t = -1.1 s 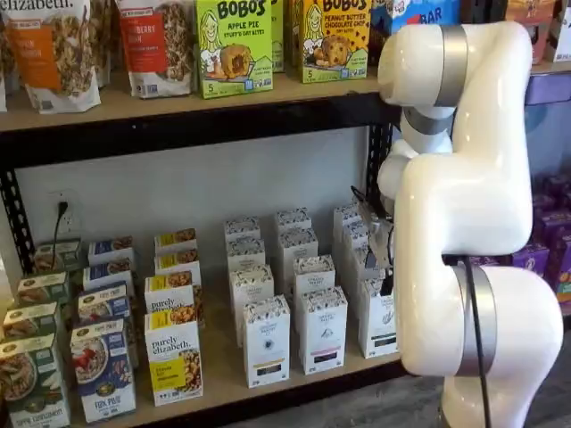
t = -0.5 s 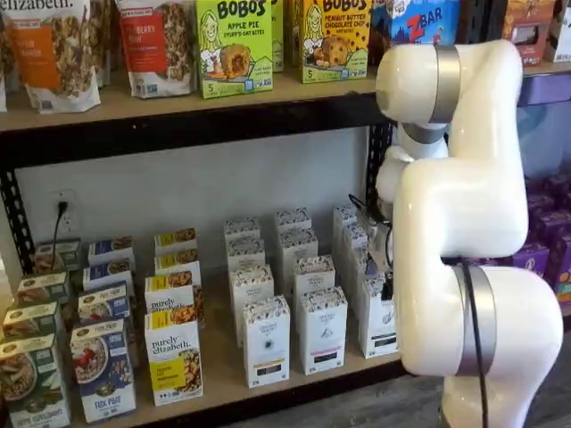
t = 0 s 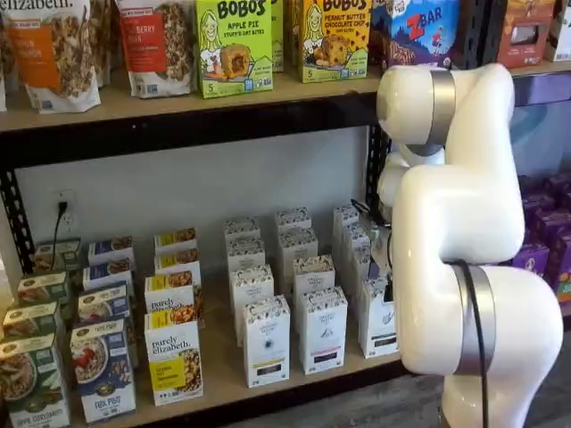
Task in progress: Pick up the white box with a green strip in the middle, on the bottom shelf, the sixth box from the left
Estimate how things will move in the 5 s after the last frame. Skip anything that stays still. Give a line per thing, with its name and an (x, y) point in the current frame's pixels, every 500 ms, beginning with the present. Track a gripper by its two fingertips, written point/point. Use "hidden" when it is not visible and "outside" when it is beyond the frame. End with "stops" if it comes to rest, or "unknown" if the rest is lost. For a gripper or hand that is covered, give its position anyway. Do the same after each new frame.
white box with green strip: (382, 317) (382, 317) (382, 317) (382, 317) (382, 317) (382, 318) (383, 319) (382, 322) (376, 326) (373, 320) (371, 313)
robot gripper: (388, 302)/(400, 292) (390, 306)/(393, 291) (391, 309)/(387, 290) (391, 312)/(383, 290) (388, 315)/(378, 292) (386, 316)/(377, 296) (385, 316)/(378, 301) (385, 317)/(378, 303) (380, 323)/(373, 309) (378, 314)/(371, 300) (377, 306)/(369, 292)

